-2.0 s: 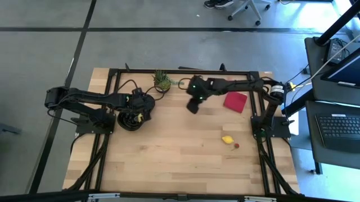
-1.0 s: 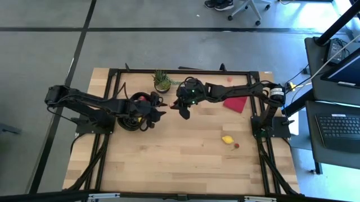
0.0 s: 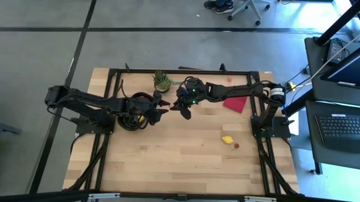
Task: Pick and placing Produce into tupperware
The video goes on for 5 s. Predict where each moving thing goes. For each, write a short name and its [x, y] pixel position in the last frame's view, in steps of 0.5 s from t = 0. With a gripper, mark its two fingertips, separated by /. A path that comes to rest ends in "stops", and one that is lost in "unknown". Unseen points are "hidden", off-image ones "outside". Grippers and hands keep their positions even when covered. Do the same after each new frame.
pink-red radish: [172, 107] [171, 109] [171, 110] [171, 111] stops
robot's left gripper: [170, 104]/[169, 110] [172, 105]/[170, 111] [173, 108]/[171, 114] [173, 106]/[171, 112] [173, 109]/[172, 112] [174, 107]/[172, 113] [174, 109]/[173, 115] [175, 110]/[173, 116] [175, 114]/[173, 118] stops
robot's right gripper: [170, 111]/[170, 109] [170, 112]/[170, 111] [169, 112]/[169, 110] [169, 113]/[169, 111] [170, 115]/[170, 113] [170, 114]/[169, 113] [170, 115]/[170, 113] [170, 115]/[170, 113] [170, 115]/[170, 113] [170, 115]/[170, 113] [172, 120]/[171, 115]

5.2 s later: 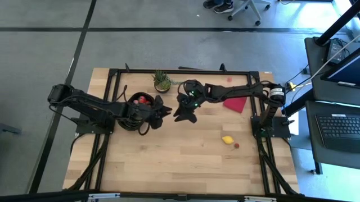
robot's left gripper: [172, 110]/[171, 113] [155, 99]/[155, 102] [145, 100]/[146, 104] [145, 98]/[147, 104] [156, 106]/[156, 114] [162, 107]/[161, 115] stops
robot's right gripper: [175, 121]/[174, 117] [179, 122]/[178, 117] [180, 123]/[180, 118] [181, 123]/[181, 119] [195, 125]/[197, 122] [210, 126]/[214, 121] [208, 139]/[210, 133] [215, 136]/[221, 127] [222, 143]/[228, 132] [224, 149]/[230, 138] [226, 146]/[233, 136]

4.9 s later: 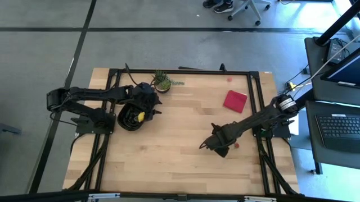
robot's left gripper: [162, 104]/[161, 113] [162, 104]/[162, 113] [162, 104]/[161, 113] [162, 104]/[161, 113] [162, 107]/[160, 115] [164, 108]/[161, 117] [170, 106]/[167, 114] [174, 109]/[170, 116] [177, 109]/[174, 116] [181, 113]/[178, 120] [181, 112]/[178, 118]
robot's right gripper: [227, 146]/[233, 136] [227, 146]/[233, 136] [225, 145]/[229, 138] [220, 144]/[224, 138] [181, 130]/[183, 123] [174, 120]/[175, 113] [173, 117]/[173, 110] stops

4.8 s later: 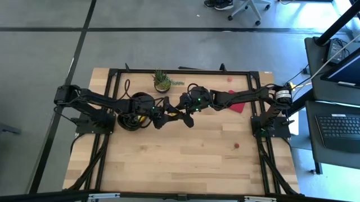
robot's left gripper: [181, 112]/[178, 118] [181, 111]/[178, 118] [181, 110]/[178, 118] [181, 111]/[178, 117] [181, 112]/[178, 120] [181, 115]/[178, 122] [181, 114]/[178, 120] [181, 113]/[178, 119] [181, 113]/[179, 120] [176, 108]/[175, 114] [142, 105]/[145, 112]
robot's right gripper: [172, 119]/[171, 112] [172, 119]/[171, 113] [172, 120]/[172, 114] [172, 122]/[170, 115] [172, 121]/[171, 115] [172, 121]/[171, 115] [172, 122]/[171, 115] [171, 122]/[171, 115] [171, 123]/[171, 115] [181, 129]/[181, 119] [182, 128]/[182, 118]

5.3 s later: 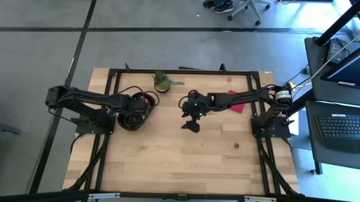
small red berry: [237, 146] [237, 146] [237, 146] [237, 146] hidden hidden hidden hidden hidden [174, 120] [173, 117]
robot's left gripper: [134, 109]/[138, 115] [135, 105]/[139, 113] [171, 111]/[169, 120] [172, 111]/[170, 121] [171, 110]/[170, 119] [171, 109]/[170, 119] [171, 110]/[170, 119] [171, 110]/[170, 119] [171, 110]/[169, 120] [174, 111]/[171, 120] [176, 111]/[173, 119]
robot's right gripper: [182, 128]/[182, 118] [191, 131]/[193, 121] [219, 139]/[226, 128] [238, 149]/[243, 137] [236, 152]/[239, 140] [236, 150]/[239, 142] [236, 148]/[238, 143] [235, 148]/[236, 144] [187, 138]/[187, 135] [175, 125]/[174, 122] [170, 116]/[170, 113]

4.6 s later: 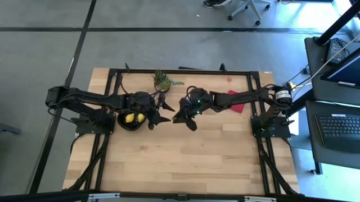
small red berry: [174, 120] [173, 116] [171, 113] [170, 112] [170, 112] hidden hidden hidden hidden hidden [143, 105]
robot's left gripper: [175, 111]/[171, 120] [176, 110]/[173, 118] [176, 110]/[174, 116] [175, 110]/[174, 113] [175, 110]/[174, 112] [174, 108]/[173, 110] [164, 103]/[164, 103] [151, 104]/[151, 104] [148, 99]/[148, 101] [153, 93]/[154, 102] [154, 79]/[157, 87]
robot's right gripper: [173, 123]/[173, 120] [170, 115]/[169, 113] [170, 116]/[169, 113] [170, 116]/[169, 113] [170, 116]/[169, 113] [170, 115]/[170, 111] [174, 117]/[174, 113] [175, 116]/[175, 113] [180, 114]/[181, 111] [201, 94]/[205, 91] [205, 81]/[210, 76]

